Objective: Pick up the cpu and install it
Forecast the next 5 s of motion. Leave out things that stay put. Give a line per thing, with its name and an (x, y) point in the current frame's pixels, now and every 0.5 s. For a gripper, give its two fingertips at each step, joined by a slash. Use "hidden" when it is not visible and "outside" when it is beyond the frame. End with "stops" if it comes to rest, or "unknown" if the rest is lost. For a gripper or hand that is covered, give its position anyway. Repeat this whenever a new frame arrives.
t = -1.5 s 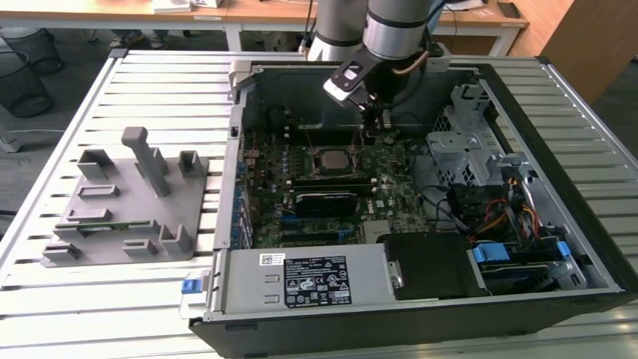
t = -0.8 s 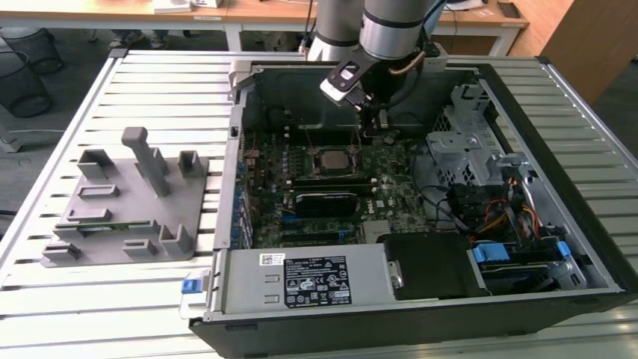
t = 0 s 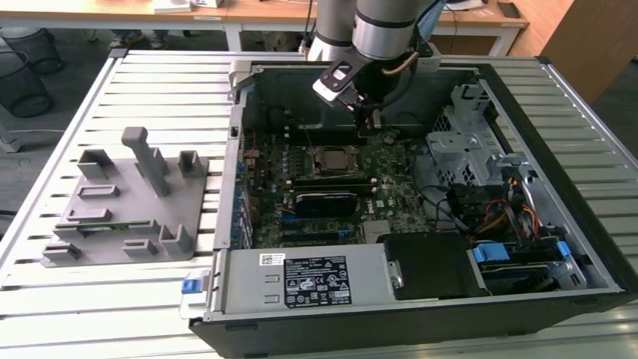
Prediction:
gripper: (358, 149)/(358, 149) (351, 150)/(351, 150) (341, 150)/(341, 150) (333, 151)/(333, 150) (330, 151)/(330, 151) (327, 153)/(327, 152) (324, 155)/(324, 155) (324, 158)/(324, 157) (323, 160)/(323, 159) stops

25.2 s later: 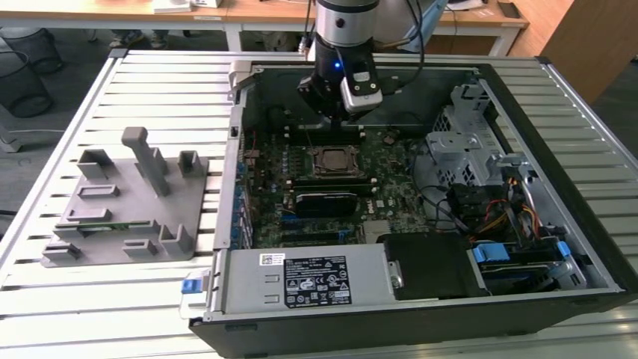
gripper: (335, 139)/(334, 139) (335, 139)/(334, 139) (334, 138)/(334, 138) (334, 138)/(334, 138) (333, 138)/(333, 138) (328, 138)/(327, 138) (320, 139)/(320, 139) (315, 139)/(314, 139) (310, 139)/(309, 139) (302, 139)/(302, 139) (298, 139)/(298, 139)

